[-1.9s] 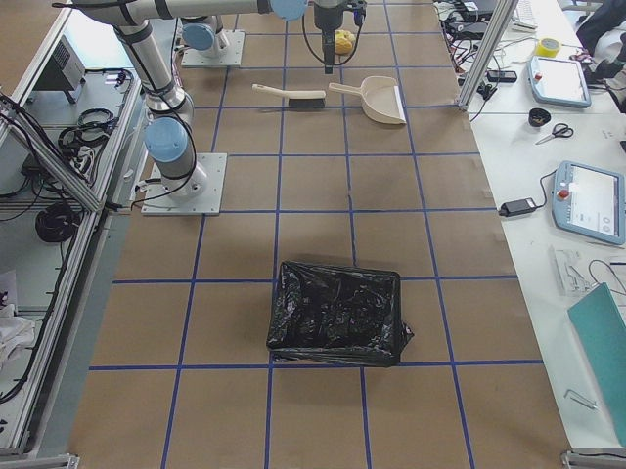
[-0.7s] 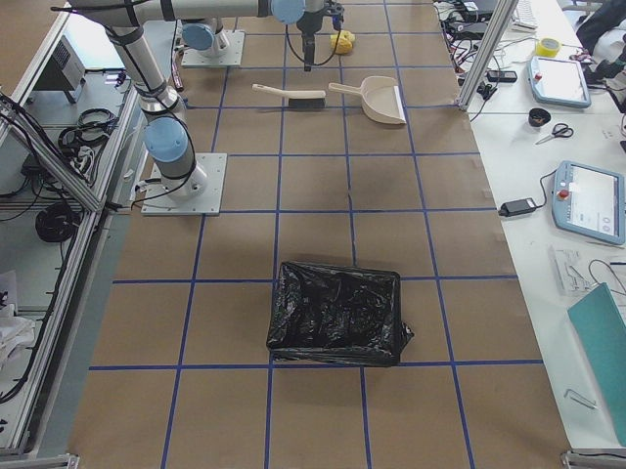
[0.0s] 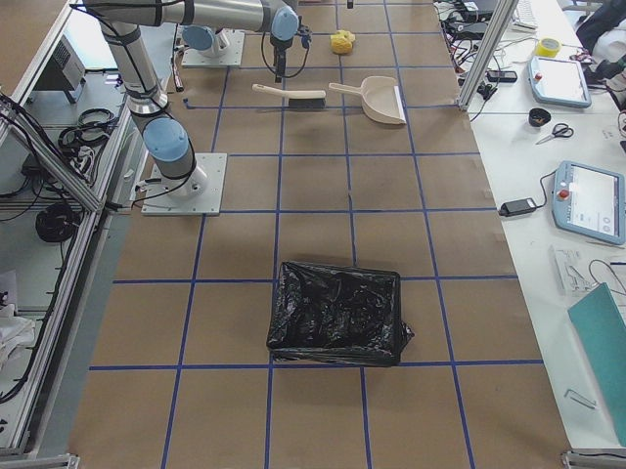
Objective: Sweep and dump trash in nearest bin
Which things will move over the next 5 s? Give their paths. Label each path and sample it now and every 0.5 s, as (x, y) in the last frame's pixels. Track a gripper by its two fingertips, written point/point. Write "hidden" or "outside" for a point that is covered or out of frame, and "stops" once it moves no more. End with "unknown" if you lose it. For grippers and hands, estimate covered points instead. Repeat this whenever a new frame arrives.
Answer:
beige plastic dustpan: (379, 99) (379, 99) (379, 99) (379, 99) (379, 99) (379, 99) (379, 99) (384, 95) (393, 88) (395, 60) (394, 22)
robot's left gripper: outside/(349, 12) (359, 22)/(358, 35) (360, 51)/(359, 65) (352, 73)/(351, 87) (345, 80)/(342, 94) (341, 85)/(339, 98) (338, 91)/(337, 100) (337, 94)/(337, 99) (345, 84)/(344, 89) (366, 48)/(365, 53) (360, 2)/(357, 6)
robot's right gripper: (276, 68)/(277, 83) (269, 72)/(272, 86) (265, 75)/(271, 90) (266, 82)/(270, 97) (265, 84)/(268, 98) (265, 91)/(266, 96) (265, 90)/(266, 95) (263, 87)/(264, 92) (263, 87)/(264, 92) (263, 87)/(264, 91) (267, 83)/(268, 87)

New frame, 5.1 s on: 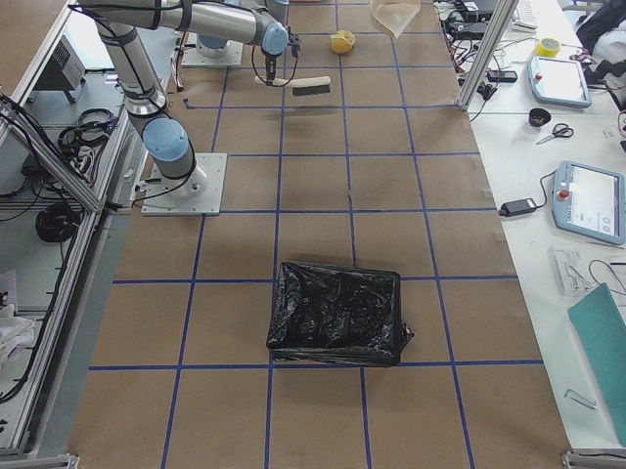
cream hand brush with dark bristles: (301, 85) (306, 81) (311, 78) (316, 71) (321, 61) (326, 51) (329, 37) (331, 25) (328, 29) (325, 34) (322, 52)
beige plastic dustpan: (394, 13) (374, 12) (353, 10) (342, 11) (340, 13) (338, 15) (338, 15) (338, 16) (338, 16) (338, 17) hidden
yellow lump of trash: (342, 41) (342, 41) (342, 41) (342, 41) (342, 41) (342, 41) (342, 29) (341, 18) (340, 19) (340, 19) hidden
robot's right gripper: (269, 82)/(269, 86) (273, 77)/(272, 81) (280, 66)/(277, 70) (292, 52)/(288, 55) (301, 41)/(297, 43) (303, 36)/(299, 39) (300, 30)/(298, 34) (302, 23)/(302, 28) (299, 25)/(300, 30) (294, 28)/(294, 32) (305, 37)/(305, 41)

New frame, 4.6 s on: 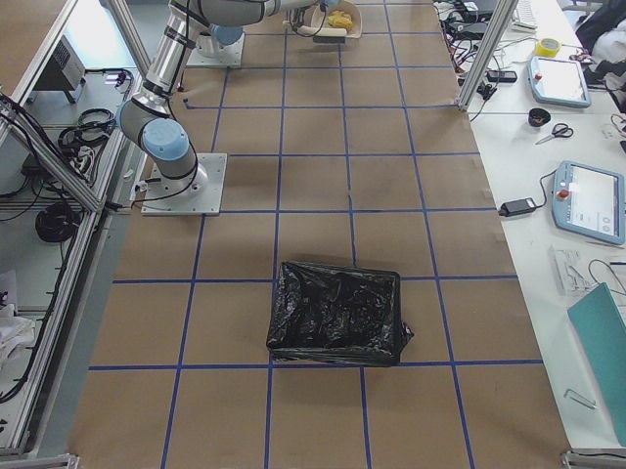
cream hand brush with dark bristles: (325, 34) (322, 55) (318, 76) (313, 90) (309, 96) (308, 96) stops
robot's right gripper: (294, 28)/(294, 33) (306, 40)/(305, 44) (294, 69)/(293, 73) (280, 87)/(280, 91) (276, 91)/(276, 95) (276, 90)/(276, 95) (276, 90)/(275, 94) (276, 90)/(276, 95) (274, 92)/(274, 96) (275, 89)/(274, 99) (284, 76)/(283, 90)

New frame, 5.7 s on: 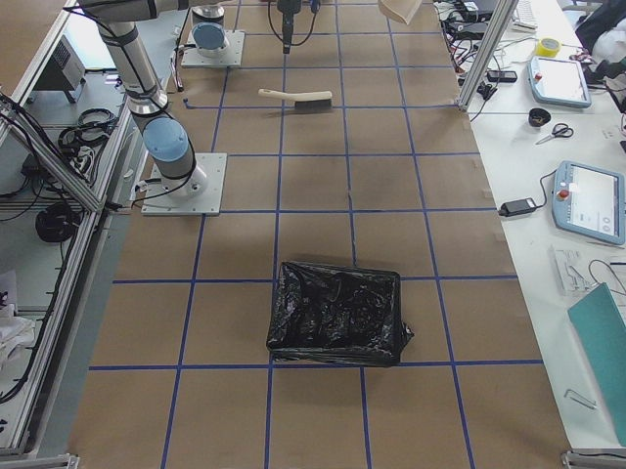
beige plastic dustpan: (399, 3) (395, 34) (390, 64) (386, 74) (383, 85) (379, 95) (378, 97) stops
robot's left gripper: outside (355, 15)/(353, 19) (348, 46)/(347, 50) (341, 66)/(340, 70) (338, 75)/(337, 80) (339, 78)/(339, 82) (338, 81)/(338, 86) (336, 84)/(336, 89) (335, 80)/(335, 90) (346, 56)/(346, 68) (355, 4)/(353, 15)
robot's right gripper: (287, 41)/(286, 54) (303, 45)/(304, 60) (309, 57)/(313, 74) (326, 54)/(330, 72) (333, 51)/(335, 69) (329, 52)/(329, 71) (327, 51)/(326, 71) (323, 52)/(324, 71) stops

